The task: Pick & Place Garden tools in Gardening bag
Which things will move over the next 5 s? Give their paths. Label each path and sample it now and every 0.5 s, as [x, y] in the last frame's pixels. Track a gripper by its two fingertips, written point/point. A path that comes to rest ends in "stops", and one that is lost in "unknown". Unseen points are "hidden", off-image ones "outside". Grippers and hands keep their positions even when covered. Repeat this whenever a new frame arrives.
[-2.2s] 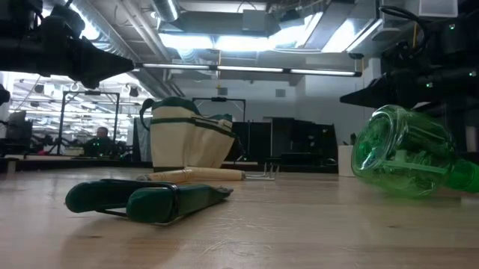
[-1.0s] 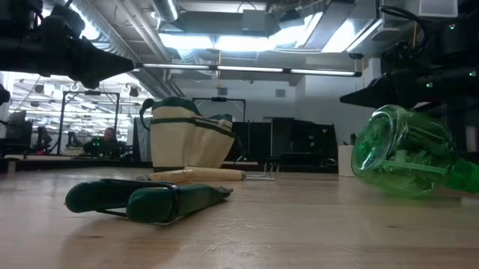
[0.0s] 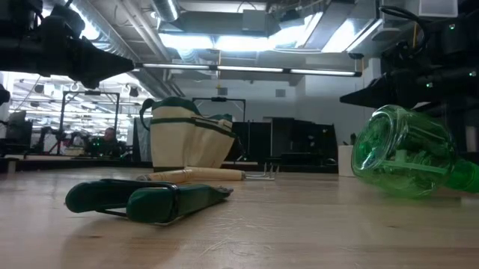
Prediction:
robot's left gripper: [133, 67]/[132, 65] [134, 66]/[132, 65] [134, 62]/[133, 57] [132, 40]/[130, 34] [151, 43]/[150, 39] [197, 54]/[197, 47] [240, 97]/[244, 92] [245, 157]/[248, 160] [228, 171]/[230, 176] [221, 177]/[224, 181] [221, 179]/[222, 181]

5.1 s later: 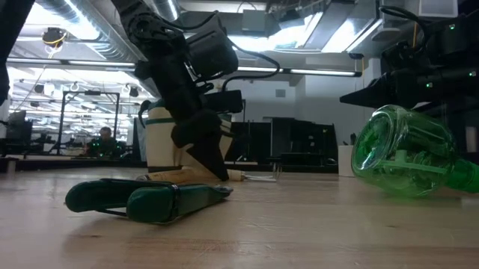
hand rake with wooden handle: [230, 175] [238, 167] [236, 137] [226, 91] [216, 45] [205, 62] [201, 75] [202, 83] [204, 90] [206, 97] [204, 101]
robot's left gripper: [221, 180]/[222, 181] [229, 175]/[229, 176] [252, 150]/[254, 151] [269, 101]/[271, 101] [247, 45]/[250, 45] [214, 64]/[217, 64] [204, 77]/[207, 78] [204, 85]/[207, 86] [202, 88]/[205, 89] [203, 100]/[206, 102] [198, 97]/[201, 98]

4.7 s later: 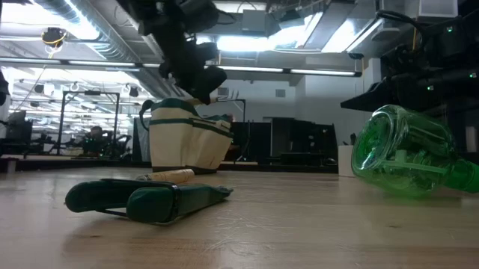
hand rake with wooden handle: [207, 100] [202, 101] [197, 102] hidden hidden hidden hidden hidden hidden hidden hidden
trowel with wooden handle: [146, 179] [146, 179] [146, 179] [146, 179] [146, 179] [146, 179] [146, 179] [146, 179] [146, 179] [136, 179] [118, 179]
robot's left gripper: [205, 101]/[208, 102] [192, 104]/[196, 104] [195, 103]/[200, 104] [192, 102]/[198, 103] [202, 96]/[208, 96] [220, 88]/[225, 86] [232, 73]/[233, 67] [198, 89]/[197, 81] [181, 128]/[184, 118] [171, 184]/[177, 182] [172, 186]/[173, 187]

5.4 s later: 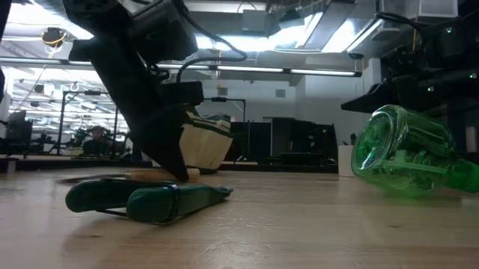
trowel with wooden handle: [131, 177] [191, 163] [224, 173] [236, 179] stops
robot's left gripper: [183, 177]/[185, 179] [231, 148]/[234, 148] [273, 171]/[276, 171] [275, 183]/[272, 187] [275, 145]/[273, 150] [206, 159]/[205, 160] [178, 170]/[174, 173] [181, 171]/[181, 171] [181, 184]/[181, 184] [204, 171]/[204, 171] [238, 156]/[238, 156]

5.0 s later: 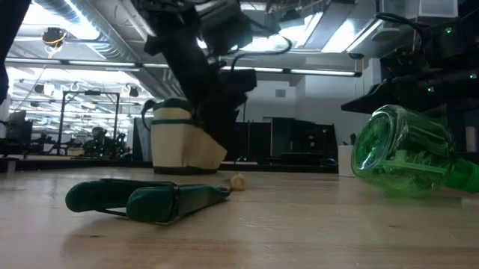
trowel with wooden handle: [236, 182] [236, 182] [229, 182] [198, 179] [199, 178] [200, 177] [202, 177] [205, 178] [208, 179] [211, 179] [214, 179]
green pruning shears: [148, 200] [148, 200] [151, 200] [162, 202] stops
robot's left gripper: [238, 156]/[238, 156] [254, 146]/[254, 146] [252, 180]/[252, 180] [208, 187]/[208, 187] [168, 165]/[168, 165] [183, 157]/[181, 160] [217, 150]/[201, 159] [212, 156]/[193, 163] [212, 175]/[193, 182] [197, 183]/[190, 186] [208, 185]/[203, 185]

